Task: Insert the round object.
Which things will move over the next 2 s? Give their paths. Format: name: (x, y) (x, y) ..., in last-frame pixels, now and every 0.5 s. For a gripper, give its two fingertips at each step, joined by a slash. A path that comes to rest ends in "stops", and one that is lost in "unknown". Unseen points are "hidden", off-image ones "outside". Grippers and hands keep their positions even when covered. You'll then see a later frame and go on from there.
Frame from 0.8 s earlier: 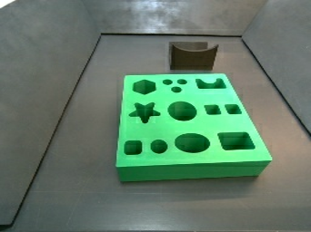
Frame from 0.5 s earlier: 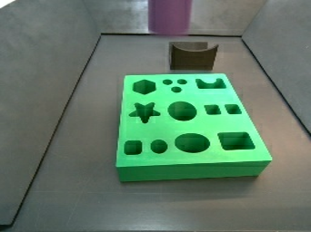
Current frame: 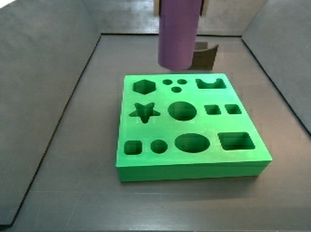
purple cylinder: (179, 27) (183, 63) (185, 79) (187, 87) (190, 86)
robot gripper: (157, 16)/(203, 16) (165, 57)/(203, 58) (168, 74)/(205, 75) (170, 84)/(206, 84) (173, 83)/(209, 83)

